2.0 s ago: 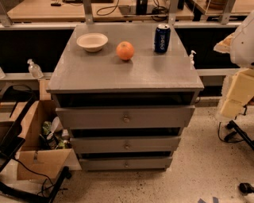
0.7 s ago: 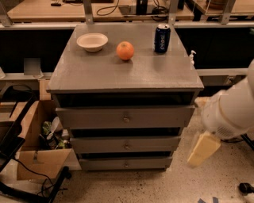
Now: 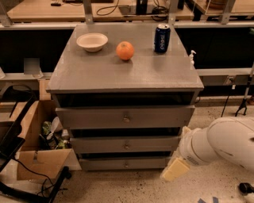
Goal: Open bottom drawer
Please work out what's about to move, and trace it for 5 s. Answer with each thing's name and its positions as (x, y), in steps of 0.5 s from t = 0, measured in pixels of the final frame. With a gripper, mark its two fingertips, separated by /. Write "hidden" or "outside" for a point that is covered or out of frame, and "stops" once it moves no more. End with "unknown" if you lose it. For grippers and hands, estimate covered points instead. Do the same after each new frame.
robot gripper with yellow fingers: (185, 127)/(164, 178) (182, 128)/(160, 178) (175, 138)/(154, 186) (169, 141)/(150, 185) (164, 142)/(152, 185) (161, 146)/(154, 187) (161, 149)/(154, 190) (160, 153)/(153, 192) (159, 155)/(153, 192) (158, 157)/(154, 193) (154, 158)/(153, 193)

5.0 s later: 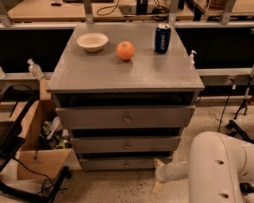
robot gripper with yellow fingers: (154, 158)/(153, 193) (152, 156)/(153, 189) (151, 152)/(155, 184) (150, 153)/(154, 182) (149, 155)/(150, 176) (149, 157)/(150, 172) (150, 158)/(150, 169) (150, 160)/(150, 169) (150, 161)/(150, 169) (150, 162)/(150, 170) (150, 163)/(150, 172)

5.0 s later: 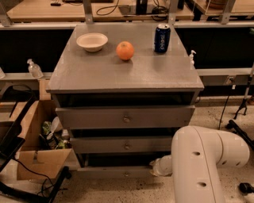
robot gripper with yellow fingers: (150, 163)/(150, 172) (150, 164)/(151, 173) (150, 167)/(151, 175) (150, 167)/(151, 176) (150, 167)/(151, 176) (150, 167)/(151, 176) (150, 167)/(151, 176) (150, 167)/(151, 178) (150, 167)/(151, 179) (151, 168)/(152, 182) (152, 168)/(152, 185)

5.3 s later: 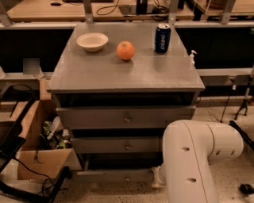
robot gripper with yellow fingers: (152, 169)/(153, 186) (154, 168)/(154, 191) (156, 167)/(156, 195) (155, 166)/(157, 199) (154, 165)/(158, 200) (153, 163)/(157, 199) (153, 163)/(157, 198) (152, 166)/(155, 194) (153, 168)/(153, 184) (153, 170)/(153, 181) (154, 171)/(154, 180)

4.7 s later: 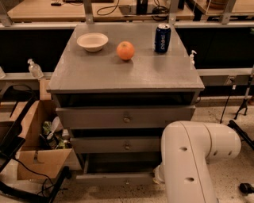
robot gripper with yellow fingers: (154, 171)/(154, 180) (154, 171)/(154, 180) (154, 171)/(154, 180) (154, 171)/(154, 180) (154, 171)/(154, 180) (154, 171)/(154, 180) (154, 171)/(155, 191) (155, 166)/(157, 196) (155, 168)/(156, 193) (155, 171)/(156, 190) (155, 173)/(156, 187)

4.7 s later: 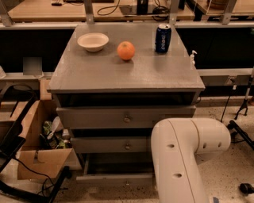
robot gripper with yellow fingers: (155, 171)/(156, 189) (155, 173)/(156, 187) (156, 176)/(156, 184) (156, 176)/(156, 185) (156, 176)/(156, 185) (156, 176)/(156, 185) (156, 176)/(156, 185) (156, 176)/(156, 186) (156, 176)/(156, 190) (157, 174)/(157, 195) (158, 170)/(159, 201)

